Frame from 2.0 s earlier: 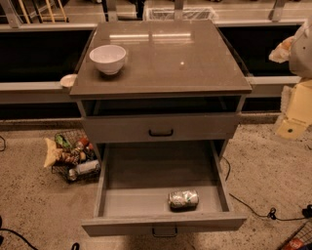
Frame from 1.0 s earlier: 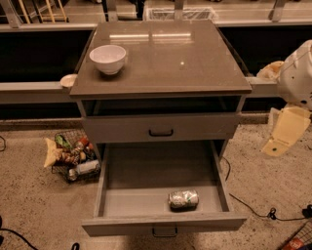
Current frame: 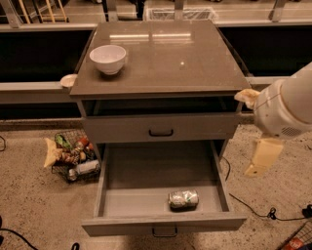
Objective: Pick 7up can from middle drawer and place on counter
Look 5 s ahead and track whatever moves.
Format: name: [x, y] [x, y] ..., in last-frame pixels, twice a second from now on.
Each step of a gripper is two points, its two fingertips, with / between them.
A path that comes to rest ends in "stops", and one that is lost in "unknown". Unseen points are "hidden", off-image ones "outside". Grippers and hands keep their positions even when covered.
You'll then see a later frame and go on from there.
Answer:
robot gripper with yellow fingers: [235, 97]/[248, 174] [221, 114]/[233, 186] [208, 130]/[219, 197] [195, 145]/[205, 206] [184, 155]/[191, 210] [182, 160]/[188, 211] [183, 160]/[189, 210] [189, 160]/[195, 207] [189, 160]/[195, 204] [186, 161]/[192, 203] [182, 165]/[187, 206]

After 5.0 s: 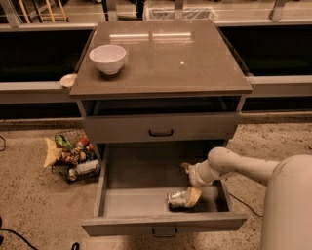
silver 7up can: [182, 199] [180, 196] [179, 192] [181, 190] [186, 187] [192, 176] [195, 167] [198, 147] [201, 128] [202, 105] [200, 76]
robot gripper with yellow fingers: [182, 165]/[187, 206] [179, 172]/[183, 207] [178, 179]/[180, 203] [180, 180]/[182, 200] [184, 176]/[188, 197] [191, 164]/[196, 187] [193, 155]/[198, 178] [195, 135]/[202, 159] [198, 115]/[206, 139] [200, 92]/[208, 117] [198, 62]/[206, 88]

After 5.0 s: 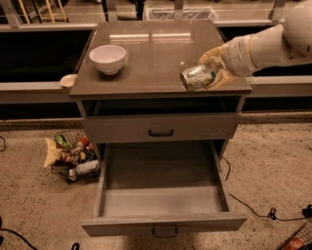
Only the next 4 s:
silver 7up can: [200, 76] [200, 72] [199, 64] [199, 55] [201, 54] [203, 59] [203, 61] [204, 58] [201, 61]
robot gripper with yellow fingers: [198, 62]/[206, 88] [198, 58]/[205, 84] [199, 52]/[203, 77] [200, 44]/[202, 67] [204, 42]/[202, 65] [205, 48]/[203, 69] [206, 51]/[203, 71] [210, 45]/[205, 70] [215, 35]/[204, 75]

